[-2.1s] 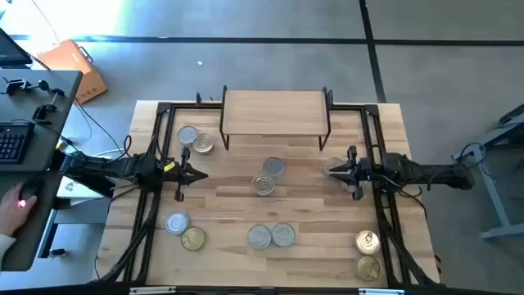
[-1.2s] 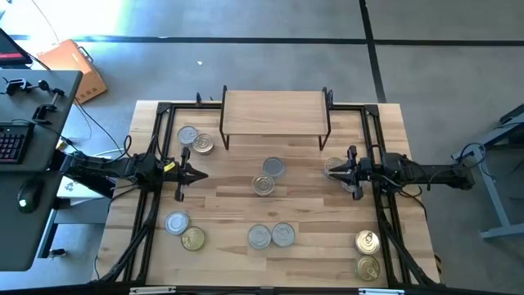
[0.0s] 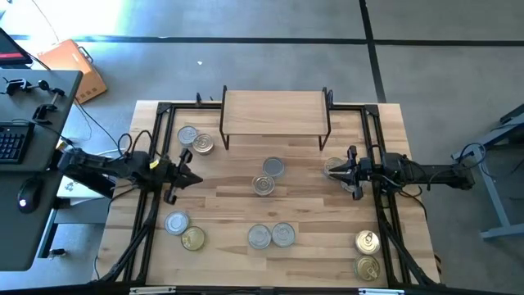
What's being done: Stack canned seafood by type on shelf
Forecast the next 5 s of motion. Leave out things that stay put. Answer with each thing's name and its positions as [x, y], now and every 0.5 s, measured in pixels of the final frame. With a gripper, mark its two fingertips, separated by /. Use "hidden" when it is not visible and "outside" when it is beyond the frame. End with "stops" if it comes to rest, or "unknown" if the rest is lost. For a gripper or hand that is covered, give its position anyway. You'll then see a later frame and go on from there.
gold pull-tab can: [263, 185] [263, 185] [263, 185] [264, 184] [266, 180] [262, 188] [258, 153] [254, 118] [244, 101] [241, 98] [240, 98]
robot's left gripper: [203, 181]/[203, 181] [240, 192]/[240, 194] [268, 193]/[265, 204] [264, 187]/[262, 193] [263, 192]/[263, 192] [262, 197]/[262, 197] [263, 184]/[263, 184] [258, 127]/[258, 127] [247, 106]/[247, 106] [244, 104]/[244, 104] [242, 102]/[243, 108]

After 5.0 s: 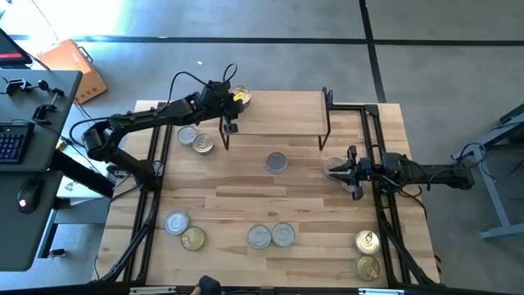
robot's left gripper: [242, 102]/[243, 108] [242, 110]/[243, 116] [248, 153]/[247, 160] [243, 180]/[243, 187] [252, 199]/[254, 206] [257, 204]/[258, 211] [252, 203]/[253, 209] stops
robot's right gripper: [329, 174]/[329, 171] [329, 174]/[329, 171] [329, 174]/[329, 171] [329, 174]/[329, 171] [329, 174]/[329, 171] [329, 174]/[329, 171] [329, 172]/[329, 169] [332, 168]/[332, 166] [332, 188]/[330, 185] [315, 189]/[314, 185] [288, 178]/[291, 166]

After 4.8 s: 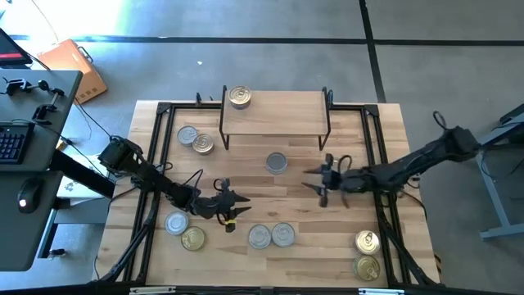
silver can: [276, 163] [276, 163] [282, 170] [286, 176] [286, 176] [285, 175] [279, 189] [276, 194] stops
robot's left gripper: [250, 201]/[251, 207] [250, 201]/[251, 207] [250, 201]/[251, 207] [250, 201]/[251, 208] [250, 200]/[251, 207] [251, 206]/[251, 212] [257, 205]/[256, 211] [267, 200]/[265, 207] [270, 201]/[268, 208] [269, 198]/[268, 201] [268, 201]/[268, 201]
robot's right gripper: [300, 182]/[302, 172] [270, 174]/[272, 164] [274, 183]/[275, 173] [283, 194]/[284, 183] [277, 187]/[279, 178] [284, 186]/[284, 186] [277, 205]/[277, 205] [276, 206]/[276, 206] [275, 205]/[275, 205] [273, 205]/[273, 205] [274, 206]/[272, 196]

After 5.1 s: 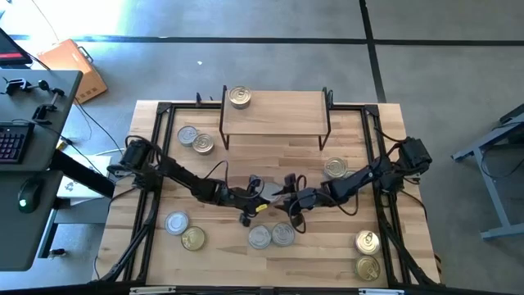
silver can: [273, 193] [272, 192] [271, 193] [273, 193] [262, 152] [267, 133] [273, 114] [273, 112] [273, 109] [273, 106] [275, 104]
robot's left gripper: [270, 202]/[270, 202] [272, 199]/[272, 199] [273, 198]/[273, 198] [258, 189]/[258, 194] [246, 190]/[246, 194] stops
robot's right gripper: [275, 207]/[272, 196] [277, 204]/[274, 193] [274, 202]/[272, 194] [274, 201]/[273, 195] [263, 158]/[263, 151] [272, 121]/[272, 115] [274, 127]/[274, 112] [269, 126]/[272, 115] [273, 116]/[274, 115] [275, 106]/[275, 106] [275, 97]/[275, 97]

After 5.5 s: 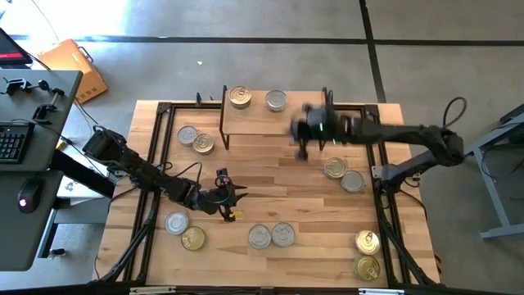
silver can: [283, 234] [283, 234] [283, 234] [283, 233] [283, 225] [282, 215] [280, 211] stops
robot's left gripper: [247, 189]/[248, 193] [249, 189]/[250, 193] [251, 191]/[252, 196] [261, 205]/[261, 210] [277, 226]/[274, 231] [277, 224]/[270, 233] [278, 209]/[274, 218] [275, 213]/[274, 219] [275, 205]/[274, 212] [276, 203]/[275, 213] [258, 200]/[258, 210]
robot's right gripper: [284, 137]/[284, 137] [303, 200]/[303, 200] [296, 237]/[295, 226] [280, 250]/[278, 243] [282, 237]/[282, 237] [281, 225]/[281, 225] [278, 220]/[278, 220] [277, 221]/[277, 219] [278, 218]/[278, 204] [277, 211]/[277, 204] [278, 215]/[279, 208]

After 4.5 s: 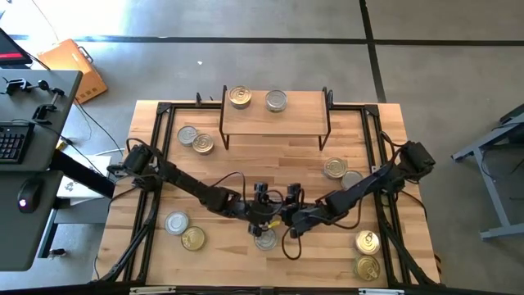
silver can: [278, 208] [280, 211] [280, 207] [285, 186] [293, 157] [301, 127] [304, 112] [306, 107] [310, 102] stops
robot's left gripper: [276, 203]/[275, 213] [258, 200]/[258, 210] [249, 202]/[250, 212] stops
robot's right gripper: [277, 211]/[277, 204] [278, 215]/[279, 208] [279, 216]/[280, 209] [289, 163]/[291, 156] [297, 126]/[297, 119] [298, 126]/[300, 113] [303, 113]/[304, 112] [304, 108]/[304, 108] [310, 103]/[311, 103] [310, 98]/[310, 98] [290, 145]/[290, 145]

